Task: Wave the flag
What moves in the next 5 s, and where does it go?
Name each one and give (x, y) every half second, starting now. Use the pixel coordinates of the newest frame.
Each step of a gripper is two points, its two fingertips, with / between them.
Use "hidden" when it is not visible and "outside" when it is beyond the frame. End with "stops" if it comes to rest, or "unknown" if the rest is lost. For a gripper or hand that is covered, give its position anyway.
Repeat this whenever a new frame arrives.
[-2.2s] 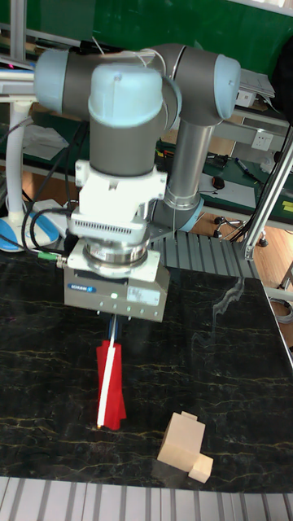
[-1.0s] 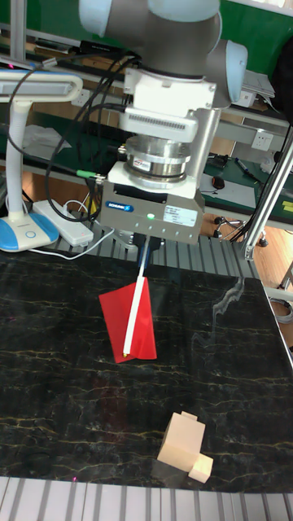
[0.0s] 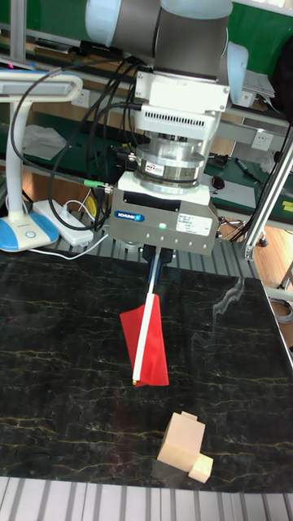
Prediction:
red flag on white stick: (146, 338) (138, 321) (146, 301) (143, 279) (90, 285) (148, 298) (206, 310) (242, 301) (228, 291) (133, 295) (120, 293)
robot gripper: (149, 284)/(156, 285) (146, 267)/(153, 268) (155, 245)/(162, 246) (149, 219)/(156, 221) (85, 220)/(93, 223) (150, 231)/(158, 232) (215, 241)/(224, 242) (236, 239)/(244, 239) (210, 232)/(218, 232) (126, 226)/(133, 229) (119, 226)/(127, 229)

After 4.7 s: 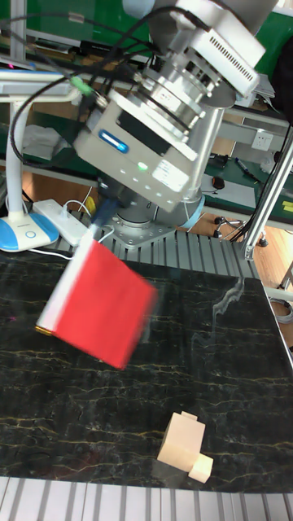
red flag on white stick: (95, 297) (136, 291) (178, 285) (172, 277) (155, 271) (137, 280) (132, 298) (139, 329) (136, 362) (131, 388) (122, 389)
robot gripper: (92, 223)/(99, 227) (138, 228)/(145, 231) (184, 233)/(191, 234) (174, 229)/(181, 230) (153, 225)/(160, 226) (146, 232)/(153, 233) (141, 245)/(148, 247) (139, 271)/(147, 272) (138, 299)/(146, 300) (135, 322)/(143, 323) (126, 327)/(133, 328)

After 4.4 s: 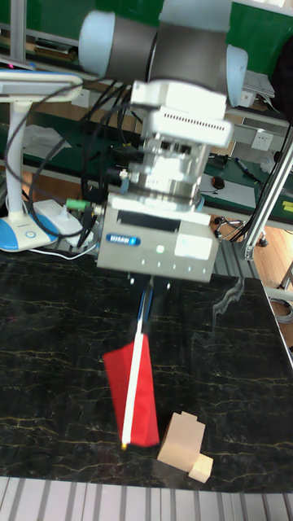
red flag on white stick: (133, 388) (123, 389) (114, 389) (104, 389) (104, 396) (104, 404) (101, 410) (97, 417) (95, 419) stops
robot gripper: (137, 321)/(145, 322) (128, 326)/(135, 327) (118, 330)/(125, 331) (108, 335)/(115, 336) (108, 341)/(115, 342) (107, 347)/(114, 347) (105, 339)/(123, 340) (103, 332)/(131, 332) (104, 324)/(129, 324) (107, 315)/(118, 316) (107, 311)/(113, 312)

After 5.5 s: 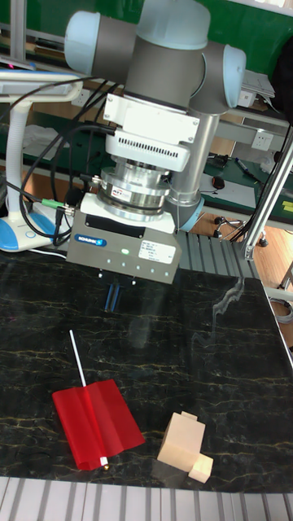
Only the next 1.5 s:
robot gripper: (106, 311)/(112, 312) (118, 316)/(124, 318) (126, 319)/(132, 320) (128, 318)/(134, 319)

